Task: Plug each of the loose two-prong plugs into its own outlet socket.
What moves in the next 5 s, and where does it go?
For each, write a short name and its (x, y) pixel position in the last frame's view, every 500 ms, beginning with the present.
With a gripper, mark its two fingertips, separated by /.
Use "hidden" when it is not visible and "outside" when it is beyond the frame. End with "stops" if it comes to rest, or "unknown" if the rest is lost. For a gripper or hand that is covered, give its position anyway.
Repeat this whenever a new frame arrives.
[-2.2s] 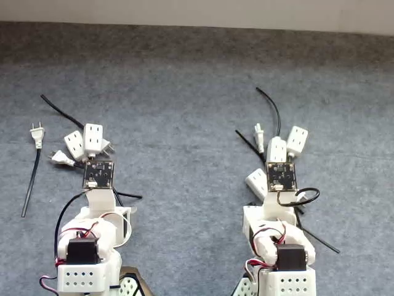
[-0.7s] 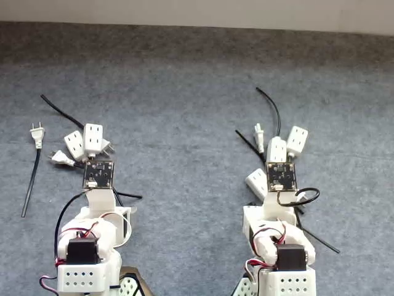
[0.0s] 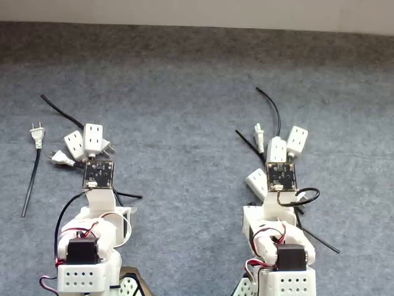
white outlet socket with black cord: (260, 185) (260, 185) (260, 185) (260, 185) (260, 185) (260, 185) (260, 185) (260, 185) (261, 173) (235, 157) (198, 147)
white two-prong plug with black cord: (259, 138) (259, 138) (259, 138) (259, 138) (259, 138) hidden (259, 138) (259, 138) hidden hidden (244, 125)
right gripper: (254, 205)/(271, 205) (248, 204)/(266, 203) (257, 184)/(277, 183) (267, 164)/(288, 162) (273, 162)/(295, 160) (259, 171)/(282, 161) (250, 194)/(272, 181) (252, 192)/(269, 179) (253, 177)/(270, 168) (227, 158)/(244, 155) (190, 144)/(207, 150)

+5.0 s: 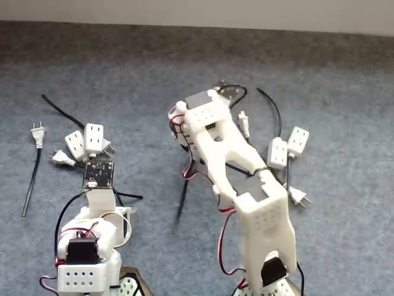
white two-prong plug with black cord: (38, 136) (38, 136) (38, 136) (38, 136) (38, 136) (38, 136) (38, 136) (38, 136) (38, 136) (38, 136) (47, 135)
left gripper: (103, 207)/(117, 207) (103, 207)/(117, 207) (103, 207)/(117, 207) (108, 207)/(124, 209) (103, 202)/(121, 204) (63, 174)/(80, 172) (24, 146)/(40, 140) (1, 128)/(19, 119) (11, 129)/(34, 123) (29, 136)/(50, 134) (38, 133)/(54, 136)
right gripper: (190, 144)/(207, 150) (193, 141)/(212, 151) (186, 100)/(208, 111) (277, 109)/(311, 117) (343, 122)/(387, 127) (314, 148)/(354, 150) (286, 174)/(321, 174) (267, 192)/(300, 190) (265, 195)/(297, 192) stops

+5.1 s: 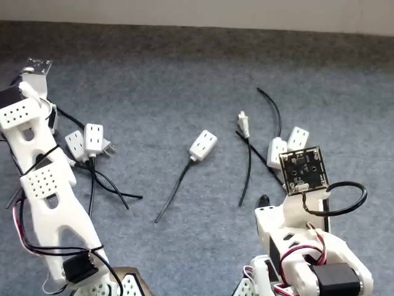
white two-prong plug with black cord: (47, 135) hidden (17, 83) (119, 100) (153, 128) (189, 138) (204, 147) hidden hidden (214, 159) (201, 147)
left gripper: (40, 131)/(55, 135) (0, 88)/(12, 86) (7, 80)/(30, 79) (108, 99)/(132, 99) (143, 128)/(165, 131) (180, 138)/(201, 145) (195, 146)/(214, 153) (199, 149)/(218, 156) (206, 153)/(224, 162) (209, 153)/(224, 163) (195, 141)/(212, 149)
right gripper: (265, 195)/(297, 192) (263, 197)/(295, 193) (263, 197)/(295, 193) (263, 197)/(295, 193) (263, 197)/(295, 193) (284, 163)/(323, 154) (204, 156)/(215, 152) (175, 140)/(190, 134) (204, 135)/(223, 128) (224, 134)/(246, 126) (248, 135)/(275, 129)

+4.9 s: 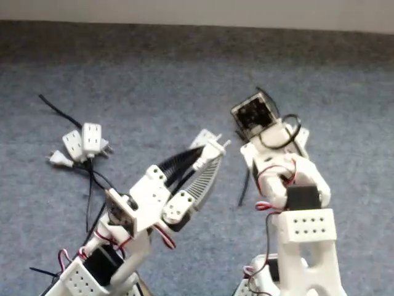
white two-prong plug with black cord: (210, 153) (166, 123) (179, 124) (191, 125) (204, 126) hidden hidden hidden (212, 139) (211, 141) (206, 133)
left gripper: (204, 147)/(221, 155) (158, 120)/(176, 123) (171, 121)/(188, 125) (185, 123)/(200, 128) (198, 124)/(212, 131) (198, 133)/(212, 139) (198, 131)/(212, 138) (202, 133)/(216, 140) (205, 136)/(219, 143) (203, 138)/(217, 144) (199, 131)/(214, 140)
right gripper: (238, 131)/(265, 125) (289, 148)/(315, 147) (284, 171)/(309, 172) (278, 195)/(303, 197) (273, 218)/(297, 222) stops

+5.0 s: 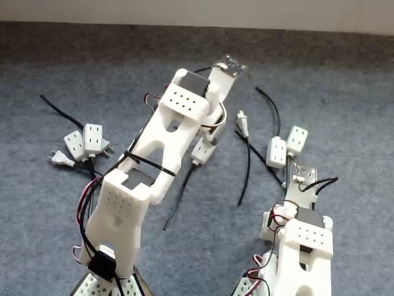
white outlet socket with black cord: (204, 150) (201, 152) (200, 115) (193, 96) (188, 81) (181, 74) (174, 75) stops
white two-prong plug with black cord: (206, 133) (198, 147) hidden hidden hidden (167, 66) (159, 72) stops
left gripper: (199, 131)/(214, 140) (193, 147)/(208, 154) (192, 111)/(206, 117) (185, 92)/(201, 97) (170, 66)/(192, 70) (130, 53)/(158, 54) (90, 80)/(119, 76) (84, 112)/(113, 109) (79, 144)/(107, 141) (81, 146)/(106, 144) (83, 146)/(105, 145)

